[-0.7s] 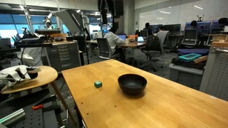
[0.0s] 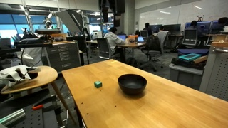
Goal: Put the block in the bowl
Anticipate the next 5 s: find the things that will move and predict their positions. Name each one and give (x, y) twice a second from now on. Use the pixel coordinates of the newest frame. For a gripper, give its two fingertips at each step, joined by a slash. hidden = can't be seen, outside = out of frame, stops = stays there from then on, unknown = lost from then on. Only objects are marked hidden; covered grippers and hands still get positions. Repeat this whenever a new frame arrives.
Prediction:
green block: (98, 85) (98, 85) (98, 85) (98, 85) (98, 85) (98, 85) (98, 85) (99, 84) (101, 83) (107, 76) (116, 69)
gripper: (117, 27)/(106, 23) (115, 36)/(105, 32) (111, 52)/(102, 49) (106, 69)/(97, 64) (104, 78)/(95, 73) (101, 84)/(93, 78) (100, 88)/(93, 82) (101, 89)/(96, 85) (102, 86)/(98, 84) (110, 79)/(106, 77) (117, 67)/(112, 65)

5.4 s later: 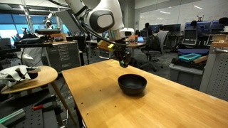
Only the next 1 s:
green block: (124, 64) (131, 74) (133, 85)
gripper: (127, 67)/(122, 65) (133, 78)/(129, 75) (137, 88)/(131, 84)

